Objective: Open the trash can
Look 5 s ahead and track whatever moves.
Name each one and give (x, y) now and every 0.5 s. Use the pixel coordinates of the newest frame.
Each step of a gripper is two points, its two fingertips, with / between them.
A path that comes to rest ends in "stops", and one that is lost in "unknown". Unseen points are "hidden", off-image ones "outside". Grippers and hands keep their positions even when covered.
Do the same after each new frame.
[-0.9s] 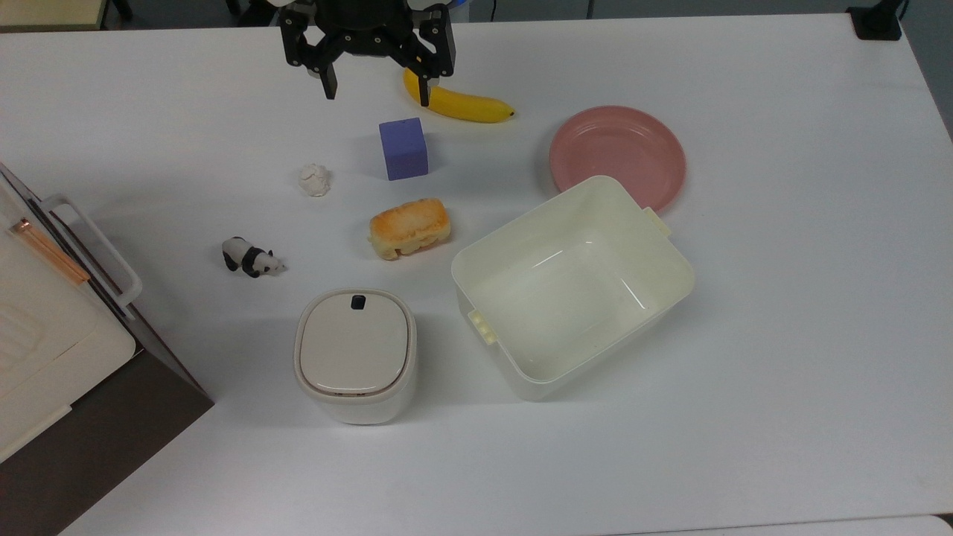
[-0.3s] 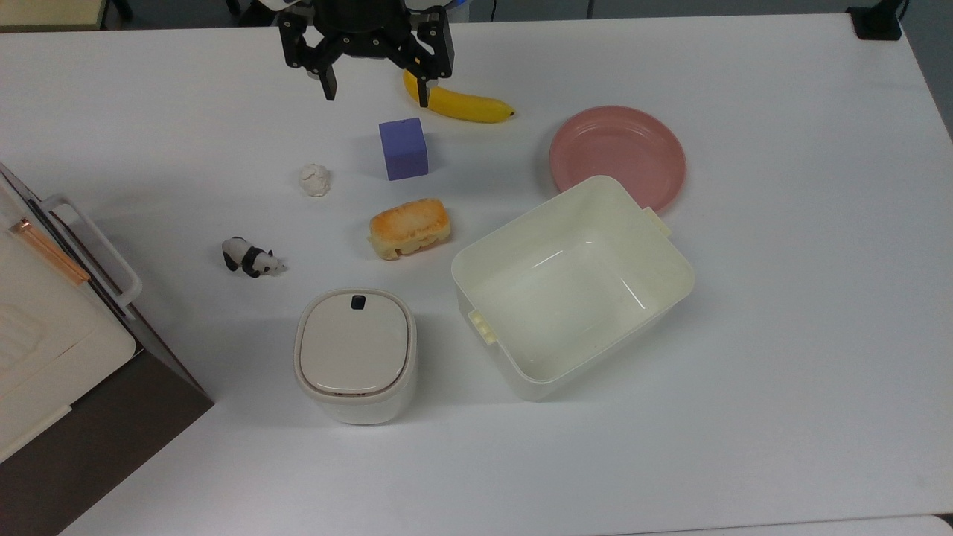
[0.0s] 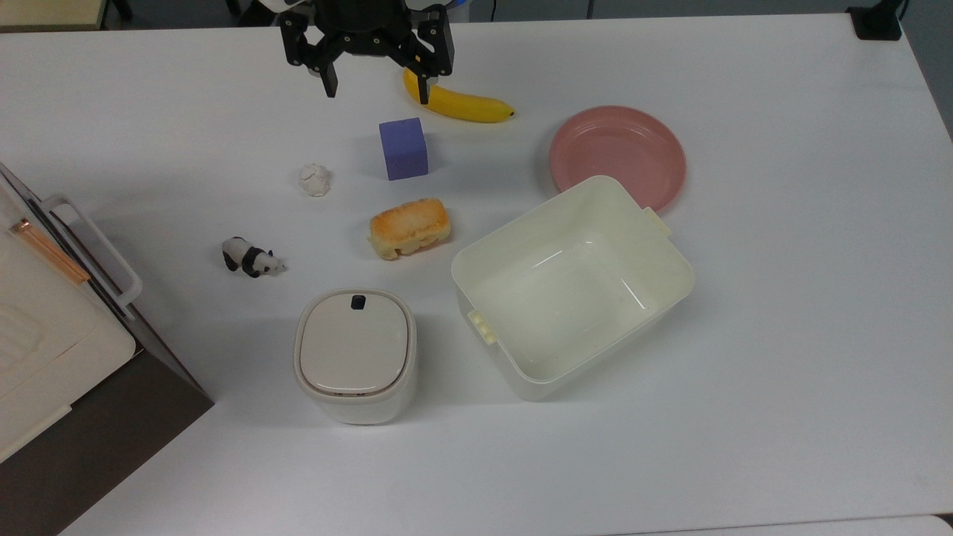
gripper: (337, 93)/(421, 98) (337, 93)/(421, 98) (337, 93)/(421, 98) (337, 93)/(421, 98) (337, 94)/(421, 99) (337, 94)/(421, 99) (337, 94)/(421, 99) (347, 100)/(407, 103) (356, 194)/(356, 194) (341, 252)/(341, 252) (339, 288)/(340, 288)

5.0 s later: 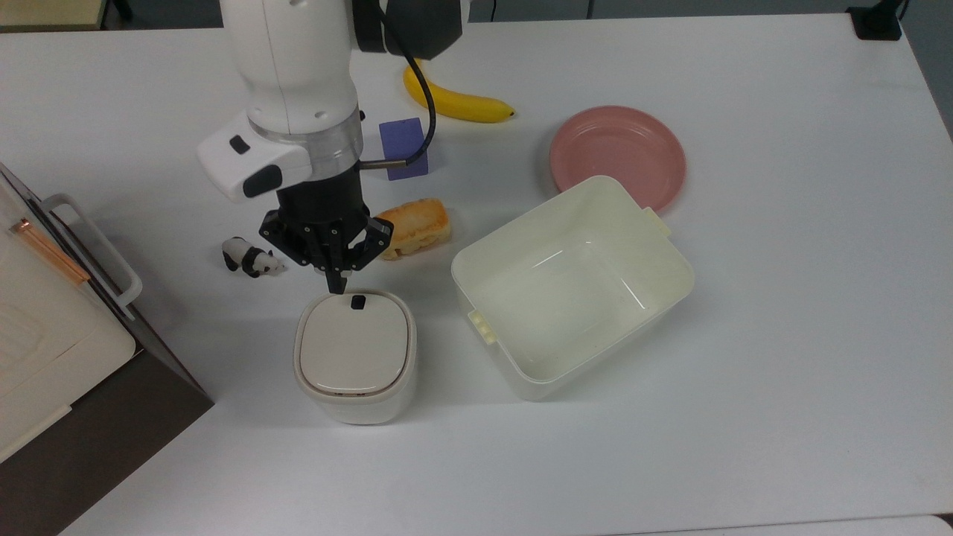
gripper: (340, 289)/(340, 289) (349, 310)/(350, 310) (350, 310)/(350, 310) (349, 311)/(350, 311) (347, 280)/(348, 280) (350, 152)/(351, 152) (372, 71)/(373, 71) (411, 88)/(415, 88) (440, 84)/(453, 84) (413, 95)/(458, 93) (382, 93)/(469, 92)

